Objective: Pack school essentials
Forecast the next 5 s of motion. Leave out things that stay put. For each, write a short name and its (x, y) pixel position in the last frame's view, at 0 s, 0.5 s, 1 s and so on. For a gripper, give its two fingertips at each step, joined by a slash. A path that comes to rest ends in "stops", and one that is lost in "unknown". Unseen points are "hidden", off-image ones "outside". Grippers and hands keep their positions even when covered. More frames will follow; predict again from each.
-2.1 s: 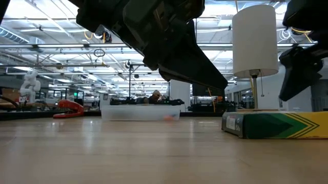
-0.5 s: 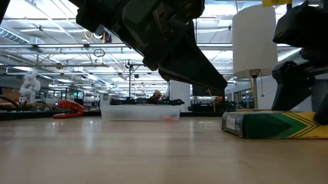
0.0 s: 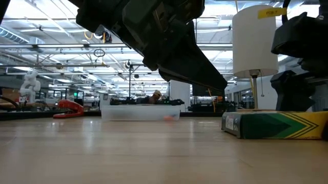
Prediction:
green and yellow crayon box: (284, 125) (284, 125) (284, 125) (282, 124) (280, 124) (229, 77) (185, 54) (158, 58) (147, 74) (150, 96) (153, 104)
robot's left gripper: (224, 86)/(224, 86) (224, 86)/(224, 86) (224, 86)/(224, 86) (224, 86)/(224, 86) (199, 103)/(199, 103) (146, 91)/(145, 91) (126, 71)/(126, 71) (120, 69)/(120, 69) (121, 62)/(121, 61) (123, 59)/(122, 59) (123, 59)/(123, 58)
robot's right gripper: (327, 147)/(280, 133) (324, 141)/(279, 130) (323, 141)/(280, 130) (320, 139)/(281, 130) (317, 135)/(278, 128) (257, 84)/(239, 90) (198, 59)/(198, 66) (166, 54)/(170, 58) (158, 82)/(160, 82) (163, 99)/(162, 97) (165, 110)/(165, 107)

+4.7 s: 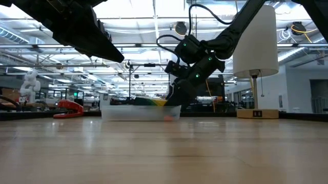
robot's left gripper: (123, 59)/(122, 58) (123, 59)/(123, 58) (123, 59)/(123, 58) (124, 57)/(124, 56) (128, 55)/(128, 54) (139, 11)/(138, 10) (129, 2)/(129, 1) (100, 18)/(99, 17) (89, 24)/(88, 23) stops
robot's right gripper: (165, 108)/(164, 105) (166, 110)/(165, 107) (168, 105)/(167, 102) (169, 96)/(168, 94) (194, 52)/(189, 57) (227, 20)/(221, 25) (246, 30)/(245, 30) (252, 30)/(252, 30) (265, 32)/(265, 32) (273, 28)/(273, 28) (282, 28)/(282, 28)

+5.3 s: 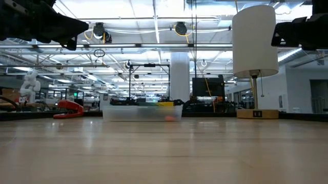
robot's left gripper: (87, 24)/(86, 24) (87, 24)/(86, 23) (87, 24)/(86, 23) (83, 27)/(82, 26) (78, 26)/(76, 25) (74, 29)/(73, 29) (69, 37)/(68, 37) stops
robot's right gripper: (281, 32)/(281, 32) (265, 43)/(265, 43) (257, 48)/(257, 48) stops

